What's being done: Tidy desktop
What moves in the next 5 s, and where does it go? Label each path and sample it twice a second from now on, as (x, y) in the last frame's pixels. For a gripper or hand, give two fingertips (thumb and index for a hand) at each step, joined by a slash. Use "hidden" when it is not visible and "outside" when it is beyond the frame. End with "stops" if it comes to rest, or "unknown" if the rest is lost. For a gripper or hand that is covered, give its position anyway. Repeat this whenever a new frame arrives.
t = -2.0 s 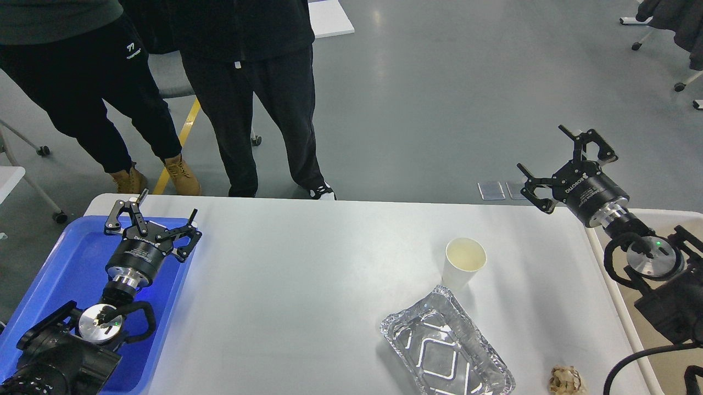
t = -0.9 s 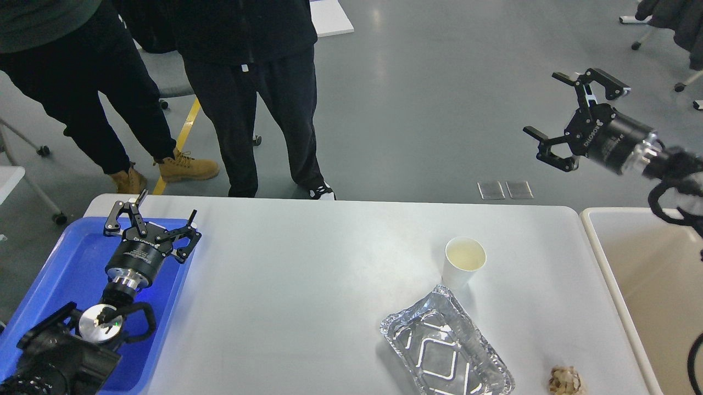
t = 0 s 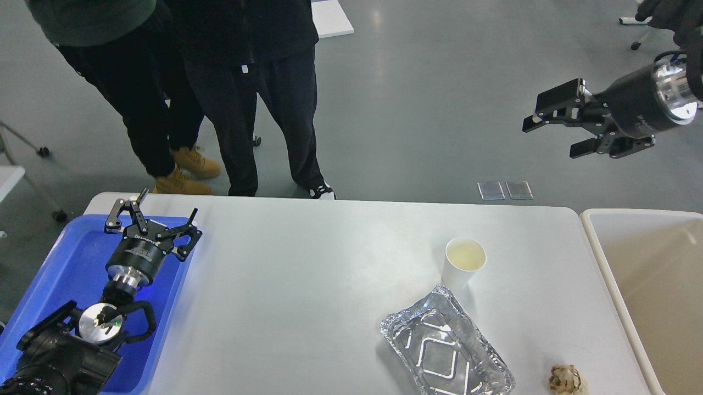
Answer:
robot's right gripper: (510, 110)/(549, 137) (527, 158)/(583, 158) (498, 191)/(554, 175) (469, 208)/(521, 189) (439, 200)/(485, 185) (423, 223)/(465, 212) (429, 239)/(469, 229) (441, 245)/(481, 234) (456, 252)/(495, 242) (472, 252)/(473, 252) (470, 252)/(470, 252)

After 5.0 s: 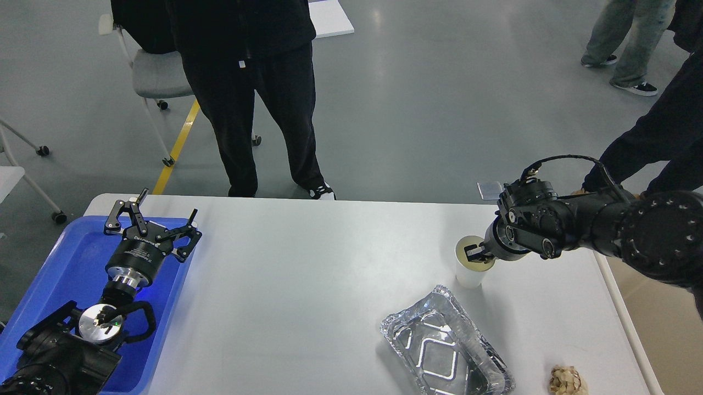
white paper cup: (473, 261) (526, 215) (579, 170) (658, 121) hidden hidden (699, 267) (691, 286) hidden hidden hidden
human hand: outside outside outside (615, 123)/(617, 134) (503, 119)/(508, 127) (571, 131)/(574, 139) (542, 83)/(548, 90) (498, 43)/(503, 49) (507, 49)/(511, 57) (582, 14)/(579, 27) (575, 20)/(571, 34)
robot's right gripper: (471, 253)/(471, 253) (489, 224)/(489, 224) (543, 170)/(543, 170) (643, 107)/(643, 107) outside outside outside outside (679, 274)/(695, 318) (665, 237)/(679, 279) (658, 161)/(680, 199)

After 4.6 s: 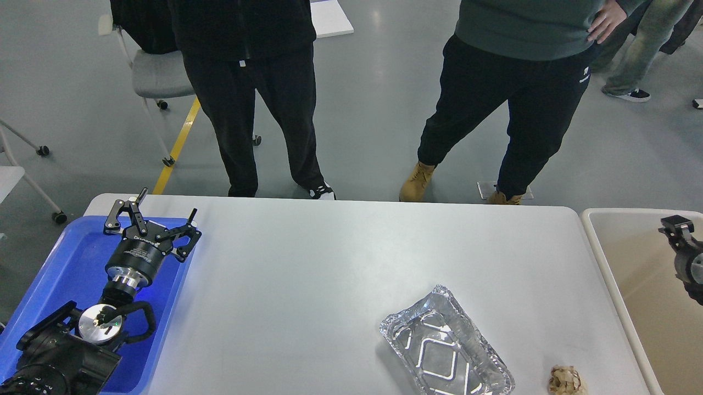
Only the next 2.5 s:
human hand: (592, 19)/(589, 32) (570, 20)/(567, 34) (549, 22)/(546, 36) (549, 24)/(546, 39) (552, 25)/(547, 43) (557, 25)/(553, 44)
robot's right gripper: (666, 226)/(680, 267) (650, 141)/(676, 178) (591, 94)/(637, 115) (513, 130)/(567, 124) (490, 187)/(545, 178) (488, 232)/(544, 224)

